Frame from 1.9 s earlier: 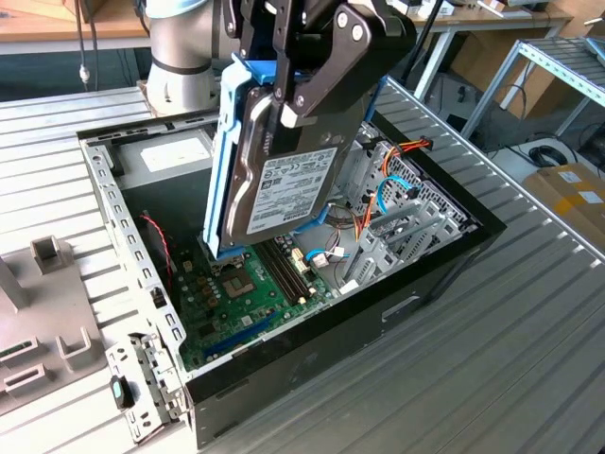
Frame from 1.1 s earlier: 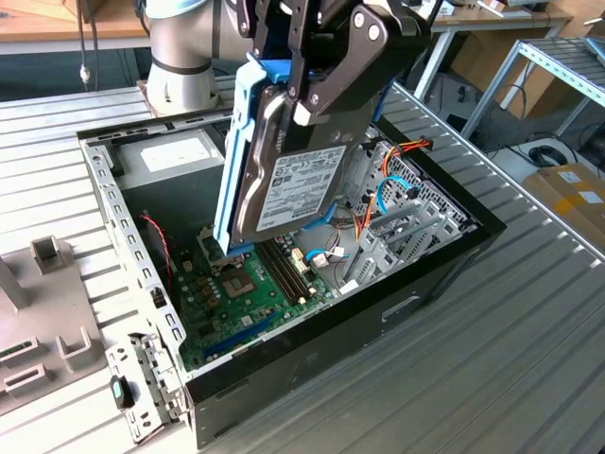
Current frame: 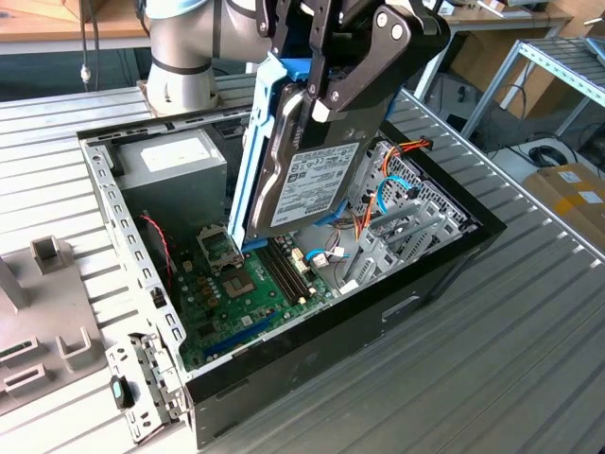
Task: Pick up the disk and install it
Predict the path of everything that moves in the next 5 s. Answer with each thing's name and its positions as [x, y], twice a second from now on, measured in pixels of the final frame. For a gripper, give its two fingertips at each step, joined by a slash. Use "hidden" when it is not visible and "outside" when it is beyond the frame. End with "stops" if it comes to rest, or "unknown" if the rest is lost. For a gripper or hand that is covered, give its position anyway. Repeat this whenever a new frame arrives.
hard disk in blue caddy: [311, 148] [316, 147] [320, 146] [324, 145] [328, 144] [332, 144] [336, 143] [340, 143] [345, 142] [349, 142] [355, 141]
black Robotiq gripper: [329, 116]/[316, 97] [334, 116]/[320, 97] [339, 115]/[325, 96] [344, 114]/[330, 96] [348, 114]/[334, 95] [353, 114]/[338, 95] [357, 113]/[342, 94] [362, 112]/[346, 94] [367, 111]/[351, 93] [372, 111]/[355, 93] [379, 110]/[362, 92]

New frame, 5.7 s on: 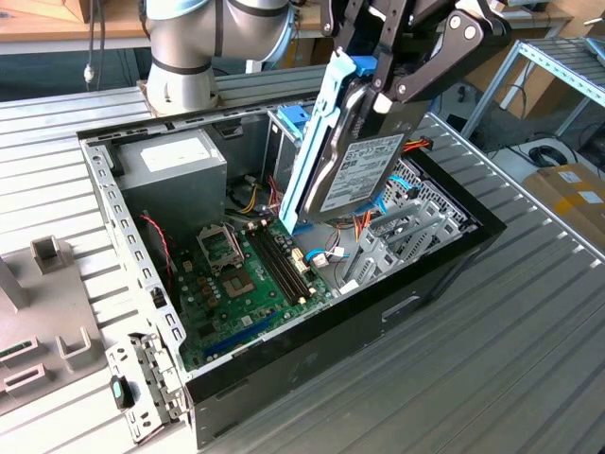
hard disk in blue caddy: [364, 139] [368, 138] [372, 138] [377, 137] [381, 136] [385, 135] [388, 135] [390, 135] [392, 135] [394, 135] [397, 134]
black Robotiq gripper: [389, 109]/[372, 91] [393, 108]/[376, 90] [397, 108]/[380, 90] [403, 107]/[385, 89] [406, 107]/[389, 89] [411, 106]/[393, 88] [414, 105]/[396, 88] [417, 105]/[398, 87] [420, 105]/[401, 87] [422, 104]/[403, 86] [425, 104]/[406, 86]

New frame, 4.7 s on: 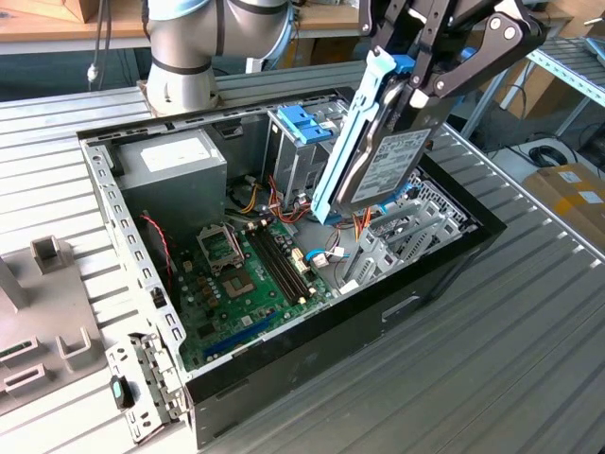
hard disk in blue caddy: [395, 134] [399, 133] [403, 133] [407, 131] [411, 130] [417, 129] [423, 128] [429, 127] [432, 126] [437, 125] [442, 124]
black Robotiq gripper: [423, 104]/[404, 86] [426, 104]/[407, 86] [431, 102]/[412, 85] [436, 102]/[416, 85] [441, 101]/[421, 84] [447, 100]/[427, 83] [453, 99]/[433, 82] [459, 98]/[439, 81] [464, 98]/[444, 81] [469, 97]/[449, 80] [474, 96]/[454, 79]

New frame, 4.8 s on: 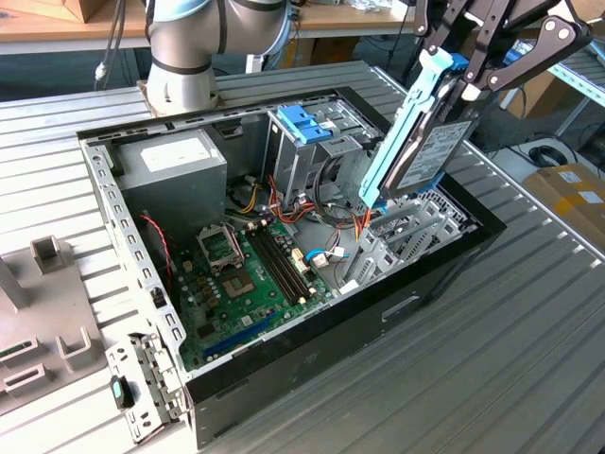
hard disk in blue caddy: [441, 124] [444, 123] [446, 123] [445, 121] [448, 124] [454, 130] [459, 136] [459, 143] [459, 151] [461, 156] [465, 160]
black Robotiq gripper: [473, 96]/[452, 79] [477, 96]/[456, 79] [479, 95]/[458, 78] [479, 94]/[458, 77] [484, 98]/[463, 81] [495, 106]/[473, 89] [505, 113]/[483, 97] [504, 122]/[483, 106] [504, 130]/[482, 114] [505, 137]/[483, 121] [509, 140]/[487, 124]

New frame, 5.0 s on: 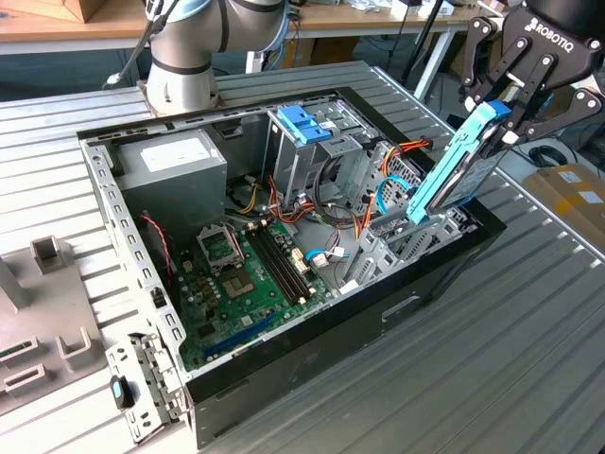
hard disk in blue caddy: [465, 160] [467, 160] [467, 160] [463, 162] [460, 163] [456, 164] [449, 167] [443, 165] [439, 164] [436, 166] [432, 167]
black Robotiq gripper: [509, 140]/[487, 124] [510, 140]/[489, 124] [510, 141]/[488, 124] [506, 142]/[485, 126] [503, 144]/[481, 127] [498, 145]/[477, 129] [489, 148]/[469, 132] [483, 146]/[463, 130] [478, 146]/[458, 130] [475, 148]/[455, 132] [470, 149]/[450, 134]

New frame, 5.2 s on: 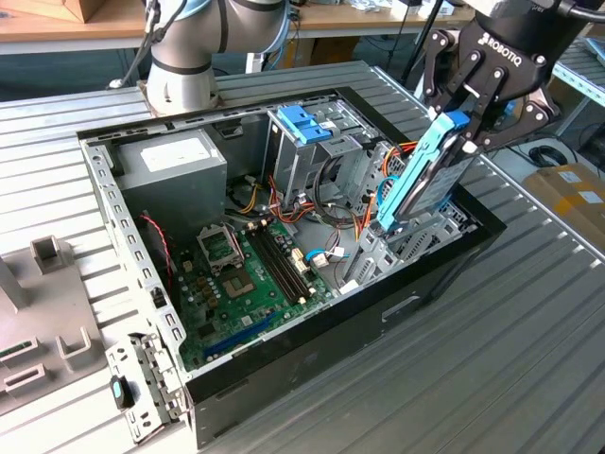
hard disk in blue caddy: [431, 167] [428, 170] [426, 172] [423, 174] [421, 177] [420, 180] stops
black Robotiq gripper: [468, 149]/[448, 134] [465, 152]/[445, 137] [461, 155]/[442, 140] [458, 158]/[439, 143] [456, 161]/[437, 146] [455, 165]/[436, 150] [454, 167]/[435, 152] [453, 169]/[434, 154] [451, 171]/[432, 156] stops

